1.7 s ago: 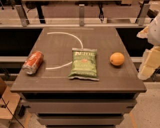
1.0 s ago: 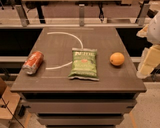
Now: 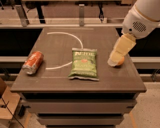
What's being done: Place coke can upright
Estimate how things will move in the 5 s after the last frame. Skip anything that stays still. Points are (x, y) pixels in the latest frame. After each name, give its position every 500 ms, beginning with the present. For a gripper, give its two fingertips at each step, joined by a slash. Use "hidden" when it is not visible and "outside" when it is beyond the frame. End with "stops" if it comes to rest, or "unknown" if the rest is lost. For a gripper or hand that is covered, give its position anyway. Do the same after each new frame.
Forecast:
robot gripper: (110, 64)/(122, 32) (105, 63)/(119, 32) (91, 59)/(109, 34) (72, 56)/(96, 36) (52, 54)/(80, 38) (46, 55)/(76, 40) (40, 56)/(71, 42) (29, 57)/(63, 45) (21, 58)/(56, 46) (14, 58)/(50, 48) (14, 60)/(51, 50)

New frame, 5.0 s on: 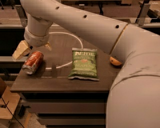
red coke can: (33, 63) (33, 63) (33, 63) (33, 63) (34, 62) (34, 60) (36, 57) (39, 53) (40, 50) (40, 51) (37, 50)
robot gripper: (14, 60)/(51, 50) (14, 63)/(51, 52) (19, 64)/(48, 56) (25, 64)/(45, 58) (26, 62)/(44, 57) (26, 60)/(42, 54) (27, 54)/(41, 49) (29, 48)/(41, 44) (30, 47)/(41, 42) (28, 47)/(38, 41) (24, 48)/(32, 38)

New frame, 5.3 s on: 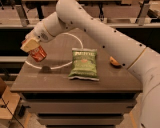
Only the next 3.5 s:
red coke can: (34, 50) (33, 49) (34, 51) (35, 52) (37, 51) (38, 51) (40, 53) (39, 55)
robot gripper: (22, 49)/(26, 37) (21, 49)/(24, 37) (22, 52)/(24, 39) (23, 52)/(27, 39) (26, 51)/(29, 37) (28, 50)/(32, 37) (29, 52)/(34, 38) (29, 55)/(34, 40)

